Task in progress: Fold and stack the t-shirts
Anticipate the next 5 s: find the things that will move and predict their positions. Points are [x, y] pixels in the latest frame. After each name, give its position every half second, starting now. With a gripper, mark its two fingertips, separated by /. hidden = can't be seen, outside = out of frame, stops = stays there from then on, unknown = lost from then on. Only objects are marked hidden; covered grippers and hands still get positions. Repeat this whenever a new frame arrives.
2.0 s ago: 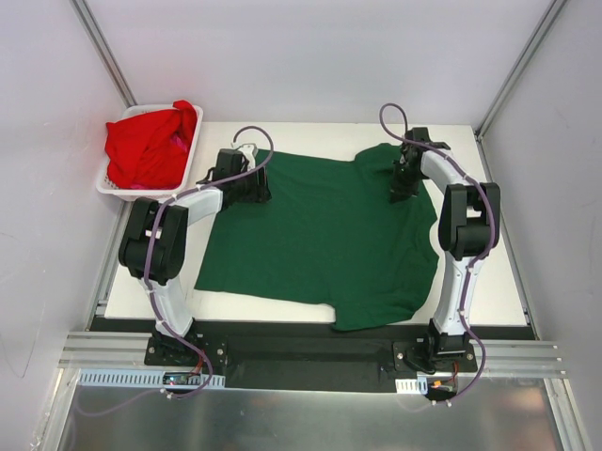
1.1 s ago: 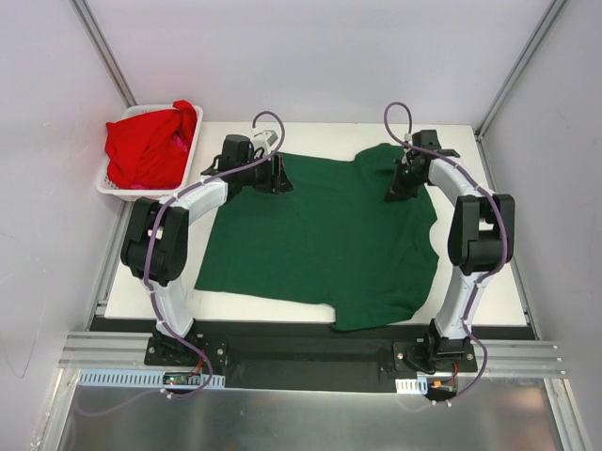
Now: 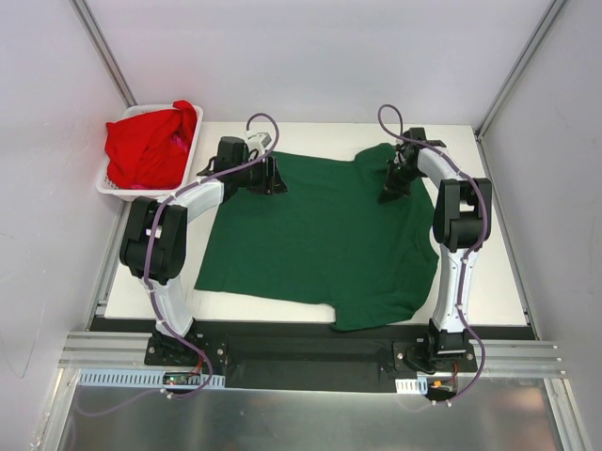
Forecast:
green t-shirt: [325, 234] [326, 231] [327, 228] [327, 227] [327, 227] [328, 227] [331, 220] [333, 215] stops
robot's left gripper: [276, 186]/[287, 188] [274, 189]/[284, 190] [270, 188]/[281, 188] [269, 187]/[279, 188] [270, 188]/[280, 189] [270, 190]/[279, 190] [268, 189]/[277, 189] [266, 188]/[275, 189] [267, 199]/[268, 199] [257, 193]/[258, 193] [256, 189]/[257, 189]
robot's right gripper: [381, 202]/[381, 202] [383, 197]/[383, 197] [384, 185]/[384, 185] [389, 186]/[389, 186] [388, 182]/[388, 182] [379, 224]/[379, 224] [386, 213]/[386, 213] [385, 204]/[385, 204] [391, 190]/[391, 190] stops

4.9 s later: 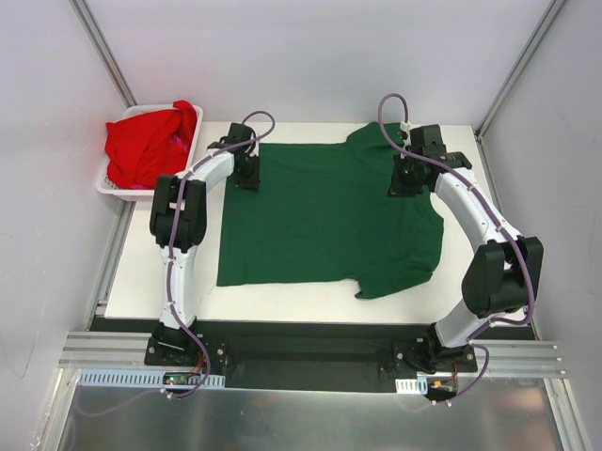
robot's left gripper: [257, 189]/[257, 189] [253, 185]/[254, 185] [251, 185]/[265, 185] [270, 218]/[283, 220] [275, 227]/[287, 229] stops
robot's right gripper: [390, 194]/[390, 194] [391, 197]/[391, 197] [391, 207]/[396, 208] [382, 254]/[390, 255] [374, 296]/[386, 296] [363, 302]/[377, 300] [356, 291]/[370, 289] [365, 288]/[365, 288] [347, 245]/[347, 245] [350, 253]/[363, 250] [369, 281]/[384, 278]

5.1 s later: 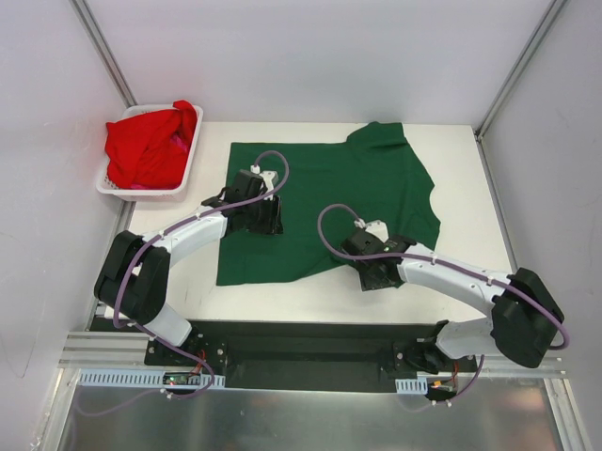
robot's right gripper: [372, 285]/[387, 282] [376, 287]/[391, 285] [377, 283]/[392, 283] [385, 281]/[401, 282] [395, 285]/[410, 289] [389, 288]/[403, 294] [392, 280]/[406, 287] [394, 272]/[399, 274] [393, 267]/[393, 267] [385, 231]/[385, 231] [377, 220]/[377, 220]

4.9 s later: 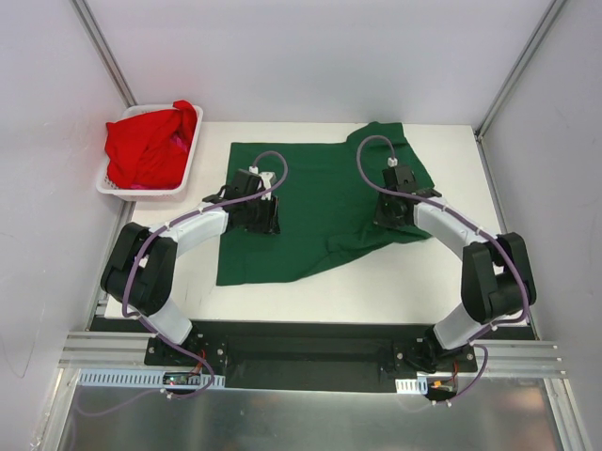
robot's left gripper: [269, 229]/[279, 230] [269, 229]/[279, 230] [269, 229]/[279, 230] [268, 229]/[279, 230] [268, 229]/[279, 230] [268, 229]/[279, 230] [268, 229]/[279, 230] [267, 228]/[278, 229] [245, 244]/[263, 245] stops
robot's right gripper: [377, 223]/[377, 223] [369, 208]/[381, 210] [375, 209]/[389, 211] [382, 226]/[395, 230] [382, 223]/[395, 228] [379, 225]/[389, 230] [379, 227]/[388, 230] [384, 229]/[384, 229] [383, 229]/[384, 229] [381, 225]/[389, 228] [383, 222]/[391, 225]

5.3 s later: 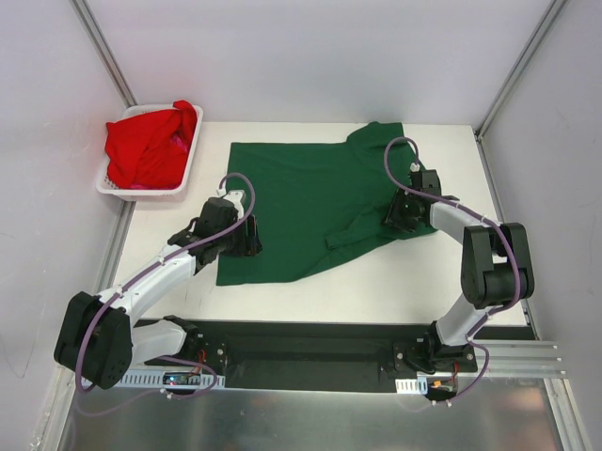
robot's left gripper: [243, 245]/[261, 246] [243, 245]/[261, 246] [242, 245]/[261, 246] [242, 245]/[261, 246] [243, 245]/[261, 246] [241, 246]/[260, 247] [222, 271]/[242, 268] [213, 282]/[231, 273] [215, 289]/[231, 279] [209, 284]/[225, 274] [218, 278]/[232, 269]
robot's right gripper: [383, 223]/[390, 226] [381, 221]/[388, 224] [380, 222]/[386, 224] [380, 223]/[387, 226] [382, 226]/[384, 226] [383, 226]/[383, 226] [383, 221]/[383, 221] [380, 221]/[380, 221] stops

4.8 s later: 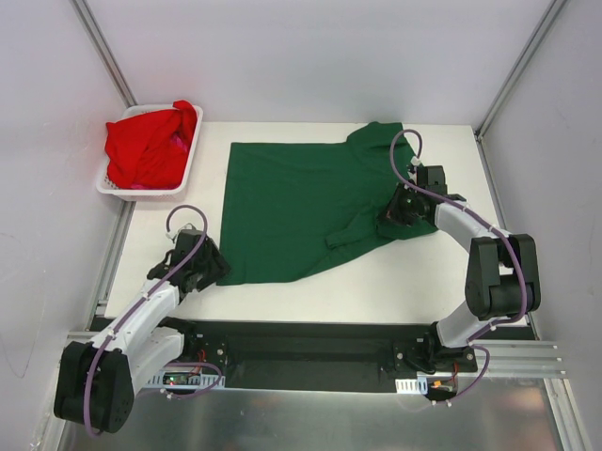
green t-shirt: [324, 200] [324, 200] [324, 200] [324, 200] [324, 200] [325, 199] [327, 196] [329, 194] [330, 185] stops
robot's left gripper: [215, 278]/[230, 268] [220, 282]/[233, 273] [217, 286]/[230, 278] [216, 282]/[230, 273] [223, 280]/[223, 280] [224, 275]/[225, 275] [225, 245]/[225, 245] [218, 224]/[218, 223] [205, 213]/[206, 213] [204, 202]/[205, 201] [211, 198]/[211, 197]
robot's right gripper: [378, 217]/[378, 217] [378, 217]/[378, 217] [378, 217]/[378, 217] [378, 217]/[378, 217] [378, 217]/[378, 217] [378, 217]/[378, 217] [390, 212]/[390, 212] [423, 200]/[423, 200] [446, 189]/[446, 189] [452, 180]/[452, 180] [444, 182]/[444, 182]

